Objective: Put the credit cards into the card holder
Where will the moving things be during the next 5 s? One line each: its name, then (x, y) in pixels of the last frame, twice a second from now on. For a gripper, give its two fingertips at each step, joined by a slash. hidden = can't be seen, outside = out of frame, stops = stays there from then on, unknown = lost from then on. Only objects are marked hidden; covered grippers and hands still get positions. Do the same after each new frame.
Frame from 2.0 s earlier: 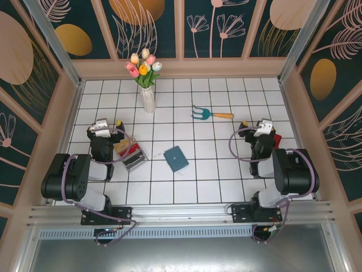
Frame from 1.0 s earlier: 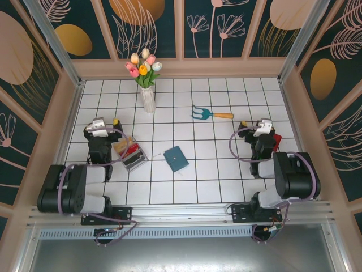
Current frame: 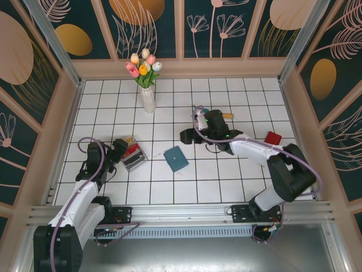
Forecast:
blue card holder wallet: (176, 159) (176, 159) (187, 169) (188, 173) (188, 173) (198, 167) (198, 160) (198, 161) stops
clear plastic box of cards: (131, 154) (136, 151) (153, 144) (163, 141) stops
black credit card: (134, 160) (139, 158) (154, 151) (162, 147) (162, 147) hidden hidden hidden hidden hidden hidden
robot's left gripper: (115, 159)/(124, 144) (126, 157)/(134, 143) (142, 147)/(151, 135) (151, 140)/(161, 128) (149, 142)/(159, 135) (167, 145)/(178, 142) (190, 147)/(201, 147) (194, 143)/(205, 144) (192, 150)/(201, 152) (189, 162)/(196, 162) (190, 166)/(193, 165)
robot's right gripper: (181, 136)/(193, 134) (173, 155)/(183, 151) (188, 163)/(194, 161) (188, 165)/(196, 161) (187, 182)/(190, 181) (207, 166)/(211, 166) (206, 157)/(210, 157) (210, 164)/(213, 165) (208, 167)/(211, 168) (208, 163)/(211, 164) (207, 162)/(211, 163)

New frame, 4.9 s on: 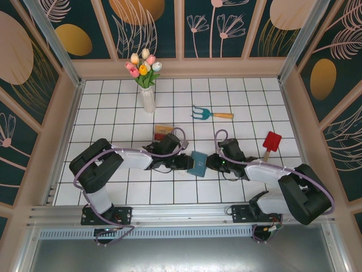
blue card holder wallet: (197, 164) (197, 160) (196, 160) (195, 159) (193, 158) (192, 156) (191, 157) (190, 157) (188, 157) stops
robot's left gripper: (190, 166)/(194, 166) (191, 162)/(192, 162) (191, 160)/(191, 160) (190, 161)/(191, 161) (188, 161)/(188, 161) (186, 159)/(186, 159) (186, 159)/(186, 159) (178, 160)/(186, 158) (178, 157)/(188, 155) (179, 156)/(190, 155) (177, 156)/(186, 155)
robot's right gripper: (207, 162)/(211, 163) (208, 156)/(214, 158) (198, 157)/(207, 158) (194, 157)/(203, 158) (199, 157)/(201, 157) (206, 156)/(214, 157) (198, 155)/(207, 156) (201, 152)/(202, 152) (197, 152)/(197, 152) stops

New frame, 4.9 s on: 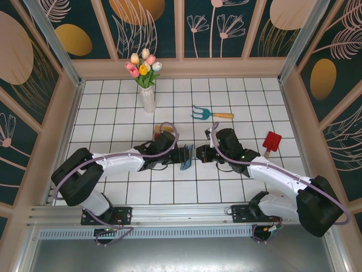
blue card holder wallet: (187, 158) (185, 157) (184, 159) (183, 162) (183, 163) (183, 163) (182, 164) (182, 165) (181, 165) (180, 167) (176, 164)
robot's left gripper: (178, 156)/(187, 155) (173, 155)/(181, 154) (172, 158)/(175, 158) (170, 163)/(171, 163) (170, 164)/(171, 164) (168, 165)/(173, 164) (169, 165)/(171, 164) (168, 165)/(170, 165) (167, 166)/(170, 165) (134, 160)/(142, 154) (123, 156)/(135, 150)
robot's right gripper: (195, 152)/(196, 152) (198, 150)/(199, 150) (204, 152)/(206, 152) (205, 151)/(210, 151) (180, 153)/(185, 152) (185, 160)/(190, 160) (190, 157)/(196, 156) (181, 150)/(187, 149) (177, 163)/(185, 163) (171, 167)/(184, 163) (168, 167)/(183, 163)

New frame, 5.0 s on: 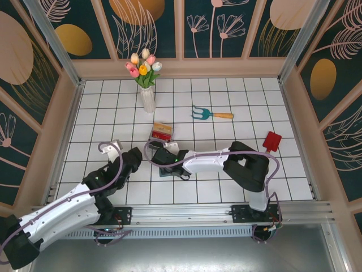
blue card holder wallet: (176, 164) (175, 174) (177, 172) stops
clear plastic box of cards: (161, 138) (161, 138) (161, 138) (161, 139) (179, 140) (184, 140) (186, 140) (188, 140) (190, 138) (192, 137) (194, 136)
black credit card: (158, 145) (158, 145) (158, 145) (159, 146) (174, 145) hidden hidden hidden hidden hidden hidden
robot's left gripper: (123, 156)/(135, 150) (125, 152)/(137, 146) (135, 139)/(148, 130) (145, 136)/(161, 129) (167, 132)/(181, 127) (172, 124)/(186, 118) (154, 141)/(165, 133) (154, 142)/(164, 134) stops
robot's right gripper: (168, 167)/(183, 163) (164, 176)/(181, 170) (171, 142)/(189, 141) (184, 131)/(197, 134) (199, 135)/(210, 139) (204, 133)/(212, 135) (183, 142)/(189, 138) (184, 143)/(190, 138) (186, 141)/(191, 136) (188, 138)/(190, 136) (188, 135)/(188, 135)

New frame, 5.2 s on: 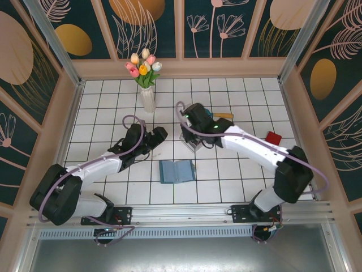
black credit card: hidden (187, 118) (184, 120) (183, 134) (182, 149) (180, 164) (182, 166) (184, 168) (184, 169) (179, 170) (175, 172)
robot's left gripper: (155, 141)/(165, 133) (173, 125)/(178, 120) (178, 120)/(179, 119) (180, 120)/(180, 119) (161, 138)/(171, 132) (155, 167)/(163, 164) (160, 170)/(162, 169) stops
robot's right gripper: (187, 129)/(188, 128) (193, 117)/(193, 117) (190, 118)/(190, 118) (189, 121)/(190, 122) (187, 134)/(188, 135) (183, 163)/(183, 163) (182, 168)/(183, 168) (183, 169)/(184, 169) (187, 169)/(187, 169) (182, 170)/(182, 170) (177, 171)/(178, 171)

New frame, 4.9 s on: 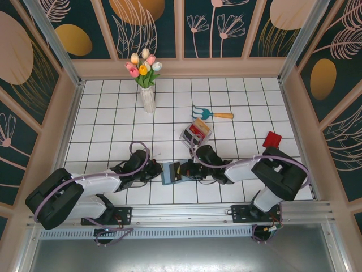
black credit card: (175, 172) (173, 171) (171, 171) (168, 170) stops
robot's left gripper: (161, 169)/(161, 169) (161, 169)/(161, 169) (160, 169)/(161, 168) (160, 168)/(160, 168) (156, 168)/(157, 167) (151, 152)/(162, 147) (166, 145)/(177, 139) (171, 142)/(182, 136) stops
robot's right gripper: (179, 171)/(179, 171) (174, 170)/(176, 171) (176, 168)/(180, 169) (174, 167)/(175, 167) (173, 162)/(180, 163) (200, 121)/(211, 121) (195, 129)/(202, 127) (196, 132)/(201, 129) (193, 133)/(196, 132) (190, 135)/(196, 133) (193, 134)/(199, 131)

